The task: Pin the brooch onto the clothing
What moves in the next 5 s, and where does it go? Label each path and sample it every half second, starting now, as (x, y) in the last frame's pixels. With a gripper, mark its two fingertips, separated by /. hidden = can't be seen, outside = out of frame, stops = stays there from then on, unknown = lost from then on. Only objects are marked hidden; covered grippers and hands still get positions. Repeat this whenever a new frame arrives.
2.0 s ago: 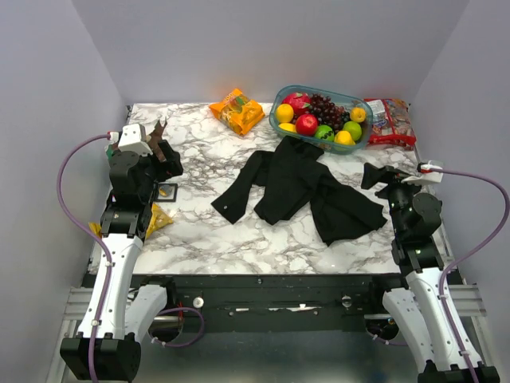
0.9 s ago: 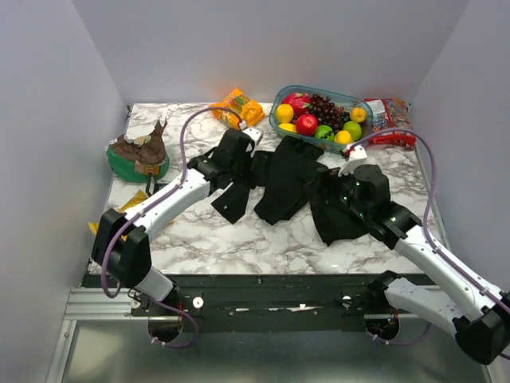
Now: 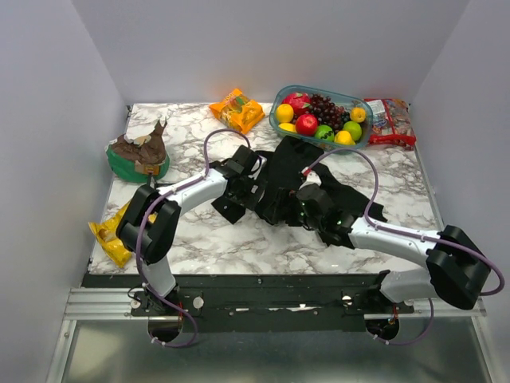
black button-up shirt: (301, 189) (301, 189) (302, 189) (303, 186) (299, 180) (320, 201) (328, 210) (329, 209) (329, 209) (329, 208) (327, 201)
robot's left gripper: (232, 197)/(252, 207) (241, 205)/(242, 206) (241, 199)/(241, 199) (226, 179)/(226, 179) (163, 117)/(163, 117) (184, 140)/(184, 140) (240, 171)/(261, 182) (287, 192)/(299, 205) (295, 198)/(305, 211) (301, 210)/(304, 214) (286, 179)/(286, 179)
robot's right gripper: (265, 212)/(285, 214) (261, 217)/(280, 220) (263, 216)/(276, 219) (273, 212)/(273, 212) (359, 136)/(359, 136) (369, 157)/(369, 157) (355, 168)/(355, 168) (367, 163)/(367, 163) (365, 164)/(365, 164) (364, 165)/(364, 165) (373, 155)/(373, 155)

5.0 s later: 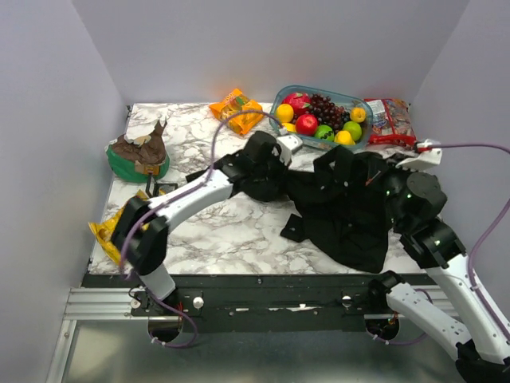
black button-up shirt: (327, 201) (322, 165) (319, 157) (298, 180) (294, 197) (295, 200) (295, 200) (295, 200) (295, 200) (294, 200) (287, 201)
robot's left gripper: (286, 179)/(286, 179) (242, 92)/(242, 92) (218, 80)/(218, 80) (222, 69)/(222, 69) (208, 144)/(230, 144) (244, 162)/(264, 163) (218, 153)/(240, 155) (209, 149)/(233, 152) stops
robot's right gripper: (373, 155)/(373, 155) (429, 96)/(429, 96) (449, 84)/(449, 84) (347, 59)/(347, 59) (317, 129)/(340, 130) (311, 191)/(332, 194) (252, 259)/(268, 252) (242, 271)/(254, 265) (250, 272)/(260, 268) (254, 269)/(254, 269) (228, 268)/(228, 268)

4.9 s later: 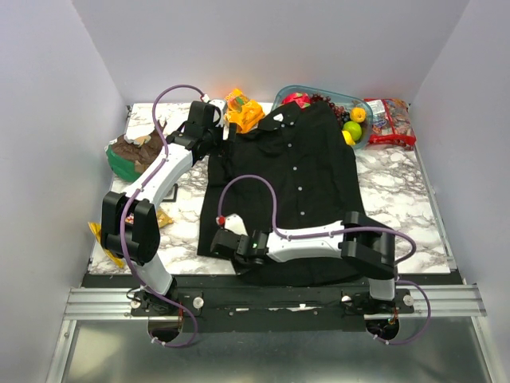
black button-up shirt: (288, 200) (282, 202) (276, 203) (276, 203) (276, 203) (276, 203) (261, 211) (252, 218) stops
robot's left gripper: (209, 146)/(233, 150) (207, 146)/(231, 150) (207, 146)/(231, 151) (209, 147)/(233, 151) (210, 147)/(234, 151) (211, 148)/(235, 152) (212, 148)/(235, 152) (197, 146)/(220, 146) (243, 161)/(263, 166) (261, 176)/(281, 185) (267, 180)/(278, 183)
robot's right gripper: (238, 267)/(238, 267) (217, 267)/(217, 267) (282, 201)/(304, 201) (331, 178)/(348, 188) (334, 167)/(348, 177) (332, 165)/(340, 171) (300, 169)/(300, 169) (223, 215)/(239, 206) (297, 194)/(316, 198) (294, 195)/(309, 203) (285, 191)/(296, 198)

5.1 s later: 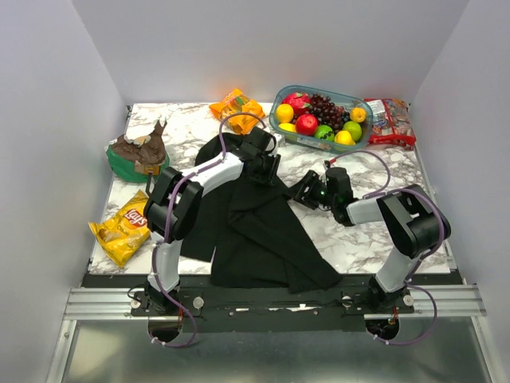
black button-up shirt: (249, 220) (249, 220) (256, 207) (257, 214) (258, 217) (260, 215) (265, 210) (285, 199) (288, 203) (291, 207) (292, 209)
robot's left gripper: (269, 181)/(276, 183) (269, 179)/(269, 179) (225, 144)/(225, 144) (225, 146)/(225, 146) (226, 147)/(226, 147) (226, 146)/(226, 146) (234, 140)/(234, 140) (288, 123)/(288, 123) (324, 128)/(324, 128) (316, 129)/(338, 135) (278, 138)/(302, 148)
robot's right gripper: (285, 192)/(293, 198) (288, 191)/(288, 191) (320, 155)/(320, 155) (307, 202)/(330, 204) (333, 217)/(354, 228) (331, 217)/(342, 223) (376, 194)/(376, 194) (454, 193)/(454, 193) (475, 207)/(475, 207) (461, 191)/(484, 213) (352, 168)/(377, 174)

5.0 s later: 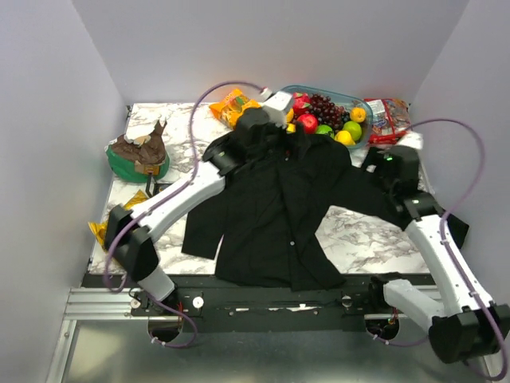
robot's left gripper: (285, 134)/(309, 144) (212, 222)/(235, 222) (218, 205)/(237, 204) (222, 201)/(237, 200) (228, 197)/(234, 197) (228, 196)/(228, 196) (221, 193)/(221, 193) (216, 194)/(216, 194) (210, 192)/(217, 190) (203, 161)/(226, 158) (198, 163)/(222, 163)
robot's right gripper: (362, 166)/(387, 173) (297, 242)/(315, 238) (307, 244)/(324, 246) (304, 232)/(317, 235) (306, 222)/(318, 225) (316, 222)/(316, 222) (332, 212)/(332, 212) (341, 202)/(341, 202) (339, 193)/(351, 197) (307, 208)/(324, 210) (285, 237)/(302, 238)

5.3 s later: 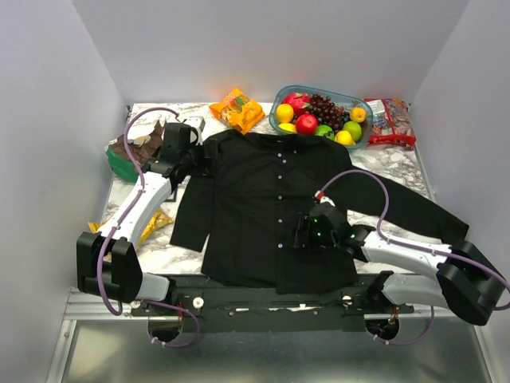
black button-up shirt: (291, 211) (292, 213) (292, 213) (292, 213) (289, 217) (287, 222) (287, 220) (287, 217) stops
robot's left gripper: (195, 164)/(219, 166) (206, 167)/(230, 170) (243, 143)/(265, 146) (255, 177)/(274, 176) (246, 188)/(264, 184) (239, 198)/(257, 194) (239, 190)/(259, 187) (245, 175)/(264, 172) (242, 175)/(262, 172) (201, 151)/(226, 151) (155, 184)/(178, 182)
robot's right gripper: (288, 243)/(303, 245) (296, 232)/(317, 234) (328, 146)/(348, 153) (319, 174)/(335, 180) (317, 186)/(332, 193) (320, 197)/(335, 205) (318, 185)/(334, 193) (317, 174)/(334, 182) (318, 161)/(335, 169) (322, 158)/(340, 161) (333, 158)/(353, 158)

